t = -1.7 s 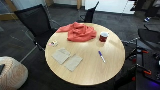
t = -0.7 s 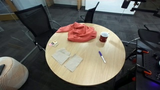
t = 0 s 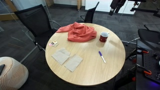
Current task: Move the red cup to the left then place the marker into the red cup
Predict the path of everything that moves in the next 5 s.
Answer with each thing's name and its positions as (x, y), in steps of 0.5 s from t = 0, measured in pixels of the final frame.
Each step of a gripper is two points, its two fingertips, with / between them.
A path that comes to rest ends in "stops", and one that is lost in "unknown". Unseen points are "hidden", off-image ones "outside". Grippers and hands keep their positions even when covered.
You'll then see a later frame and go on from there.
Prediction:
gripper: (115, 13)/(110, 15) (111, 17)/(105, 19) (111, 20)/(105, 22) (110, 21)/(104, 23) (110, 26)/(104, 28) (107, 28)/(101, 31) (105, 31)/(99, 34) (104, 33)/(98, 36) (103, 35)/(98, 38) (101, 37)/(98, 39) (100, 38)/(99, 38)

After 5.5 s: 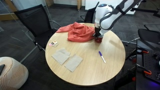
red cup: (99, 38) (94, 39) (92, 42) (91, 43) (91, 44) stops
gripper: (97, 39)/(96, 39) (92, 41)/(92, 41) (90, 43)/(89, 44) (89, 45)/(89, 45) (90, 46)/(90, 47) (90, 46)/(89, 48) (90, 42)/(87, 46) (95, 40)/(91, 45) (103, 42)/(98, 47) (106, 44)/(99, 49) (107, 48)/(100, 52)

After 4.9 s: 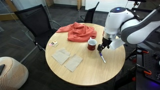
marker with purple cap: (102, 57) (102, 57) (102, 57) (102, 57) (102, 57) (100, 55) (98, 53) (96, 50) (93, 42) (91, 39) (90, 36)
gripper: (107, 48)/(100, 52) (106, 49)/(99, 53) (104, 49)/(97, 53) (103, 50)/(96, 54) (103, 52)/(97, 55) (101, 53)/(98, 55) (98, 53)/(97, 54) (93, 46)/(92, 46) (90, 38)/(89, 38) (90, 32)/(89, 32) (90, 30)/(89, 30)

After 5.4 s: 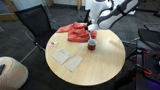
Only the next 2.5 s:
marker with purple cap: (90, 34) (90, 38) (91, 40) (92, 43) (93, 45) (92, 45)
gripper: (89, 31)/(88, 31) (90, 34)/(89, 34) (90, 35)/(89, 35) (91, 34)/(86, 35) (93, 31)/(85, 33) (95, 29)/(86, 30)

